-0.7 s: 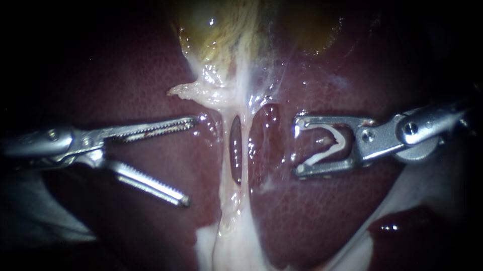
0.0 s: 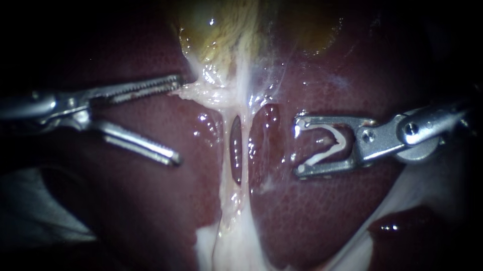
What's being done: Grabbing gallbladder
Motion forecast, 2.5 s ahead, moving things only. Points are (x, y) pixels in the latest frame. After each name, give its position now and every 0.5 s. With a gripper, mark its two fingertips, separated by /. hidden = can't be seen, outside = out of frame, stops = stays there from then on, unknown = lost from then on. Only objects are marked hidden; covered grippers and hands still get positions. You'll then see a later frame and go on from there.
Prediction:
left gripper: (181, 81)/(180, 161) (187, 60)/(186, 135) (198, 84)/(199, 126) (210, 104)/(212, 114) (208, 96)/(210, 102) (193, 89)/(196, 97)

